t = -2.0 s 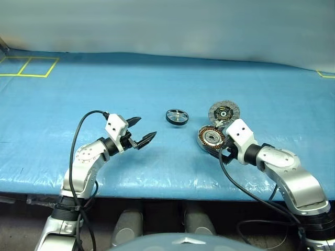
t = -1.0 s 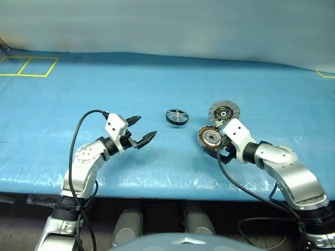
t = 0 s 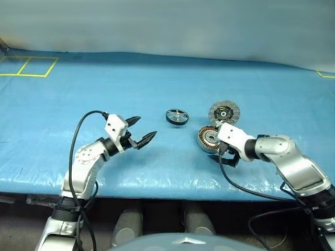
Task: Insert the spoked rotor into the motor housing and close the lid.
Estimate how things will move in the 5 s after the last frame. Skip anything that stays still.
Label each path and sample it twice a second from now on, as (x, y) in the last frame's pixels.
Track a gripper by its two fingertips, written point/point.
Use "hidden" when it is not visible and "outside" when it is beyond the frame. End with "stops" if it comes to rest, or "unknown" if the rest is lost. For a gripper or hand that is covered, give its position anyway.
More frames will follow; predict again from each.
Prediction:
round motor housing with copper coils: (211, 139) (211, 139) (210, 139) (201, 139) (177, 146) (162, 149) (153, 146) stops
round gray hinged lid: (224, 113) (224, 113) (223, 113) (213, 113) (186, 119) (173, 122) (161, 118) stops
left gripper: (141, 117)/(157, 131) (140, 118)/(156, 132) (138, 119)/(154, 132) (133, 121)/(150, 133) (130, 122)/(147, 135) (128, 124)/(145, 136) (126, 123)/(146, 134) (117, 117)/(136, 129) (116, 119)/(135, 128) (114, 121)/(135, 128) (115, 118)/(136, 124)
right gripper: (208, 156)/(216, 132) (208, 153)/(214, 134) (207, 150)/(212, 134) (198, 151)/(203, 134) (174, 161)/(178, 141) (161, 163)/(164, 143) (155, 163)/(164, 141) (166, 154)/(175, 136) (171, 152)/(181, 135) (174, 149)/(186, 134) (175, 150)/(187, 135)

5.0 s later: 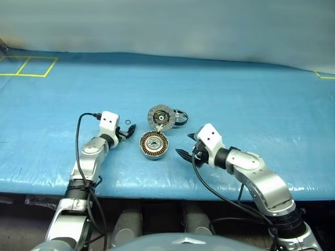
small black ring: (127, 122) (130, 122) (134, 126) (139, 130) (149, 130) (157, 134) (158, 139) (156, 141) (155, 141) stops
left gripper: (115, 118)/(136, 124) (126, 119)/(139, 123) (131, 124)/(138, 127) (137, 127)/(141, 131) (148, 127)/(151, 132) (156, 131)/(158, 136) (158, 136)/(159, 141) (156, 138)/(157, 143) (155, 138)/(157, 143) (154, 131)/(158, 144) (157, 133)/(159, 137)
right gripper: (175, 150)/(187, 135) (175, 151)/(187, 136) (178, 147)/(191, 133) (178, 148)/(191, 134) (176, 156)/(187, 141) (175, 157)/(186, 142) (176, 156)/(187, 141) stops

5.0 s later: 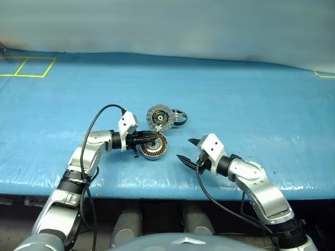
left gripper: (157, 133)/(159, 137) (157, 136)/(158, 138) (157, 138)/(158, 140) (157, 134)/(158, 136) (159, 141)/(161, 143) (158, 140)/(159, 142) (158, 140)/(159, 142) (159, 140)/(160, 142) (155, 131)/(157, 134) (151, 140)/(152, 142) (148, 139)/(149, 141)
right gripper: (176, 155)/(188, 140) (176, 156)/(187, 140) (175, 156)/(186, 141) (174, 157)/(185, 142) (173, 158)/(185, 142) (173, 158)/(185, 143) (173, 157)/(184, 142) (173, 157)/(184, 142) (172, 155)/(184, 141) (184, 134)/(198, 124) (179, 121)/(194, 112)

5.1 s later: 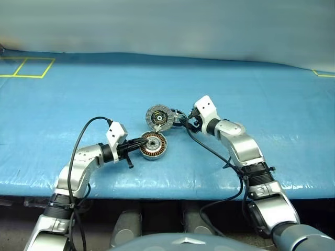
spoked rotor with black rim: (176, 117) (176, 117) (175, 117) (174, 118) (173, 119) (173, 119) (173, 119) (175, 121) (182, 136) (174, 142) (166, 141)
right gripper: (178, 119)/(193, 110) (172, 123)/(186, 112) (170, 122)/(183, 111) (170, 120)/(181, 111) (175, 121)/(178, 118) (176, 122)/(178, 120) (175, 124)/(178, 122) (178, 125)/(181, 123) (185, 142)/(187, 140) (179, 149)/(180, 146) (170, 148)/(172, 145)

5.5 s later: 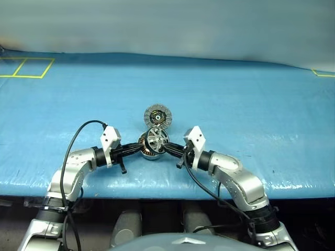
spoked rotor with black rim: (157, 140) (154, 140) (151, 139) (151, 141) (150, 142) (150, 142) (149, 143) (149, 143) stops
left gripper: (143, 144)/(144, 146) (141, 145)/(143, 147) (139, 143)/(140, 146) (137, 145)/(139, 147) (134, 144)/(136, 146) (132, 144)/(133, 146) (131, 144)/(133, 146) (131, 144)/(133, 146) (132, 144)/(134, 146) (133, 143)/(135, 146) (135, 142)/(137, 144)
right gripper: (162, 146)/(163, 143) (159, 146)/(161, 143) (157, 145)/(158, 142) (156, 146)/(158, 143) (153, 147)/(159, 140) (152, 146)/(157, 138) (151, 141)/(154, 137) (150, 137)/(151, 135) (148, 137)/(150, 135) (148, 137)/(149, 135) (162, 130)/(164, 128)

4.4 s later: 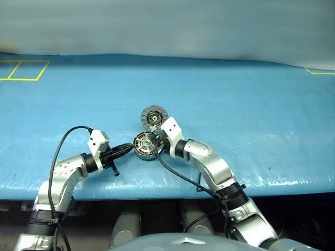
round gray hinged lid: (155, 118) (154, 118) (154, 118) (153, 121) (148, 133) (145, 143) stops
right gripper: (148, 138)/(149, 135) (155, 133)/(157, 130) (178, 120)/(179, 118) (158, 114)/(160, 111) (151, 129)/(152, 127) (144, 142)/(146, 140) (143, 143)/(145, 140) (141, 144)/(143, 141) (140, 143)/(146, 137) (137, 148)/(149, 133) (139, 148)/(150, 133)

